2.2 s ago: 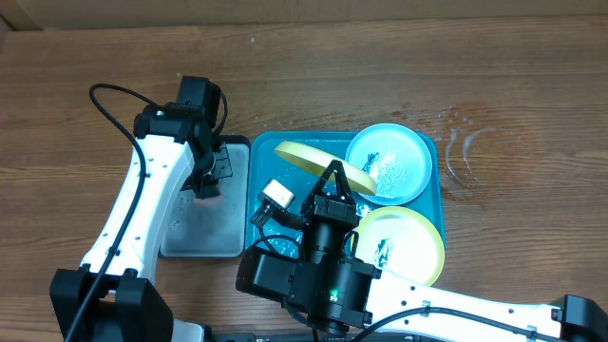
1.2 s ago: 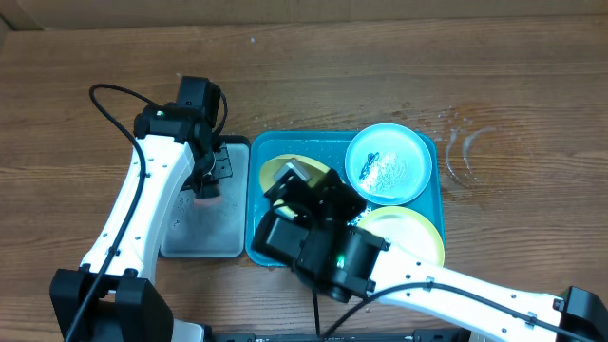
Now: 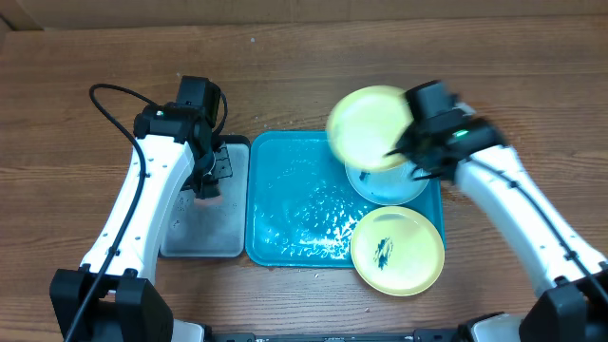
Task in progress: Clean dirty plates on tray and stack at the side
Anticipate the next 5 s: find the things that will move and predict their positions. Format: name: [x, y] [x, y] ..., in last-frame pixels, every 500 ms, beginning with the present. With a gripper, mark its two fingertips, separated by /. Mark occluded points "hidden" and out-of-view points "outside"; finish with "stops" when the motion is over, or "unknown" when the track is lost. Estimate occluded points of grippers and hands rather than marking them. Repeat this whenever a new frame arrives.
clean yellow plate: [371, 128] [484, 134] [514, 155] stops
light blue plate: [389, 164] [389, 164] [389, 164] [389, 164] [389, 164] [384, 165] [366, 167] [339, 170] [323, 173] [322, 176] [321, 180]
pink and green sponge: [208, 194] [209, 193] [210, 193] [211, 192] [212, 192] [212, 192] [222, 186] [246, 171] [270, 166] [294, 178] [319, 190]
robot's left gripper: [206, 179]/[206, 179] [207, 179]/[208, 179] [208, 178]/[208, 178] [208, 177]/[208, 177] [210, 177]/[210, 177] [210, 177]/[210, 177] [210, 177]/[210, 177] [221, 167]/[221, 167] [285, 169]/[285, 169] [300, 177]/[300, 177] [334, 181]/[334, 181]
robot's right gripper: [417, 151]/[417, 151] [533, 172]/[533, 172] [528, 180]/[536, 191] [472, 133]/[494, 146] [425, 160]/[444, 166] [415, 164]/[431, 169] [411, 172]/[411, 172] [368, 178]/[368, 179] [366, 182]/[366, 182] stops

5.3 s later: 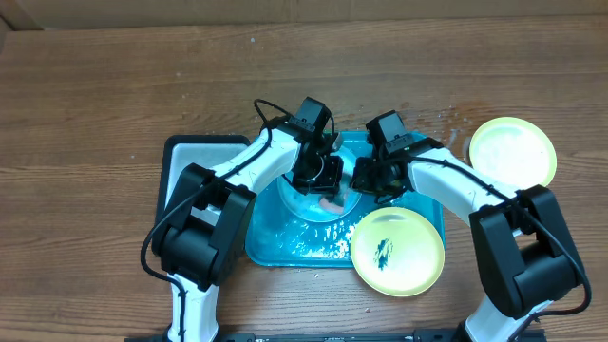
light blue plate: [320, 182] [312, 185] [314, 182] [313, 184] [311, 186] [311, 187] [311, 188] [311, 190] [313, 190] [320, 194] [329, 171]
pink and green sponge: [333, 197] [292, 193] [297, 181] [293, 183] [288, 185] [286, 190] [287, 197] [288, 205] [274, 196] [248, 179] [228, 178]
robot's left gripper: [338, 192]/[338, 192] [290, 184]/[290, 184] [307, 173]/[307, 173] [344, 184]/[344, 184] [294, 171]/[294, 171] [288, 190]/[289, 190] [339, 212]/[339, 212] [304, 206]/[305, 206] [274, 171]/[275, 171] [248, 170]/[249, 170] [215, 156]/[216, 156]
robot's right gripper: [360, 186]/[360, 186] [352, 190]/[353, 190] [355, 191]/[355, 191] [355, 191]/[355, 191] [354, 190]/[354, 190] [354, 193]/[354, 194] [356, 193]/[356, 193] [353, 193]/[353, 193] [353, 194]/[353, 194] [359, 199]/[360, 199] [374, 157]/[374, 157]

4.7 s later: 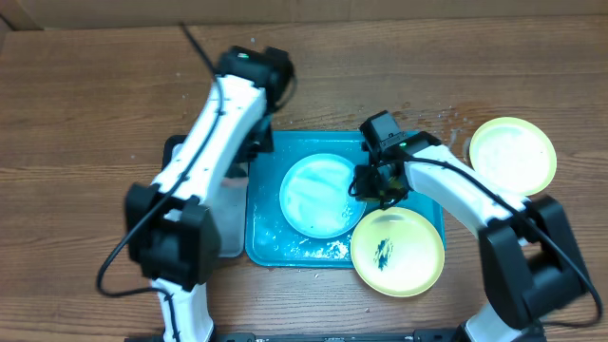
light blue plate: [323, 196] [333, 154] [336, 162] [339, 156] [342, 149] [345, 143] [345, 143] [344, 142] [339, 141] [350, 153] [357, 157]
pink and green sponge: [237, 172] [221, 182] [192, 191] [193, 190] stops
robot's left gripper: [230, 161]/[230, 161] [220, 170]/[220, 170] [187, 178]/[188, 178] [191, 175]/[191, 175] stops
robot's right gripper: [366, 192]/[366, 192] [382, 146]/[383, 146] [382, 146]/[382, 146] [376, 136]/[376, 136] [365, 142]/[365, 142] [366, 142]/[367, 142] [367, 142]/[367, 142] [366, 141]/[366, 141] [366, 141]/[366, 141] [360, 150]/[360, 150] [394, 148]/[394, 148]

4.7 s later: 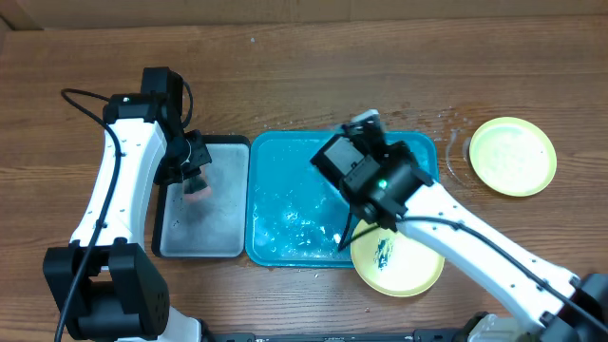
light blue plate: [359, 161] [356, 154] [351, 157] [431, 119] [512, 150] [516, 157] stops
robot's right gripper: [400, 156]/[401, 156] [403, 148]/[404, 148] [393, 154]/[394, 154] [476, 146]/[476, 147] [557, 188]/[557, 188] [523, 186]/[532, 201] [499, 151]/[517, 168] [432, 222]/[454, 233] [430, 258]/[452, 270] [421, 270]/[441, 284] [417, 266]/[433, 279]

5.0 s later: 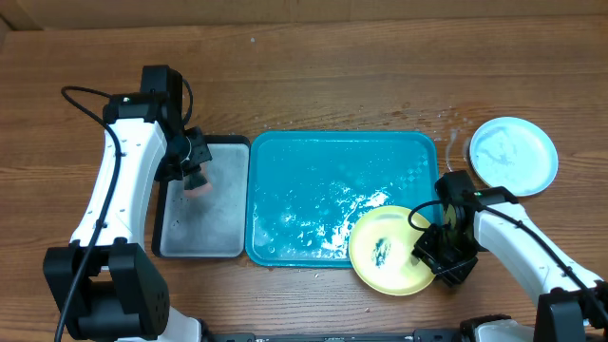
yellow plate: [395, 250] [371, 221] [357, 215] [343, 209] [334, 206] [330, 208] stops
pink and green sponge: [197, 184] [197, 183] [199, 191] [202, 198] [220, 198] [261, 185] [298, 180] [317, 198] [317, 202] [326, 216] [315, 208]
robot's left gripper: [192, 171]/[192, 171] [192, 170]/[193, 169] [199, 179]/[199, 178] [204, 192]/[204, 192] [206, 180]/[206, 180] [255, 175]/[255, 175] [293, 174]/[293, 174] [315, 195]/[315, 195] [316, 197]/[316, 197] [333, 215]/[334, 215] [289, 197]/[290, 197]
robot's right gripper: [417, 266]/[433, 279] [407, 249]/[407, 250] [376, 223]/[376, 223] [376, 223]/[376, 223] [381, 219]/[381, 219] [385, 236]/[385, 236] [364, 227]/[364, 227] [370, 217]/[370, 217] [371, 215]/[371, 215] [370, 214]/[370, 214] [365, 214]/[365, 214]

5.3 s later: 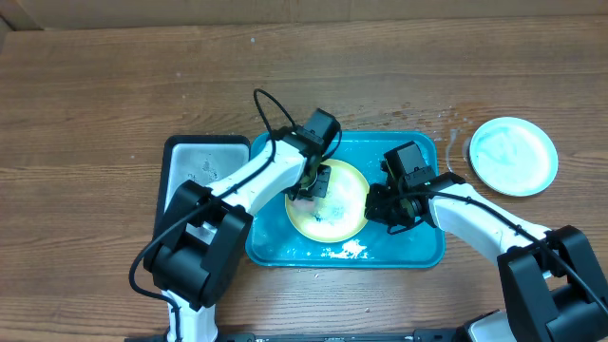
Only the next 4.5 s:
pink and green sponge: [304, 199] [340, 216] [311, 208] [322, 205] [335, 217] [332, 204] [326, 193] [316, 184] [307, 175] [256, 174]
robot's left gripper: [312, 189]/[312, 189] [340, 213]/[340, 213] [291, 198]/[291, 198] [351, 193]/[352, 193] [307, 214]/[307, 214] [305, 190]/[305, 190] [347, 210]/[348, 210] [297, 216]/[297, 216] [311, 163]/[312, 163] [259, 162]/[260, 162]

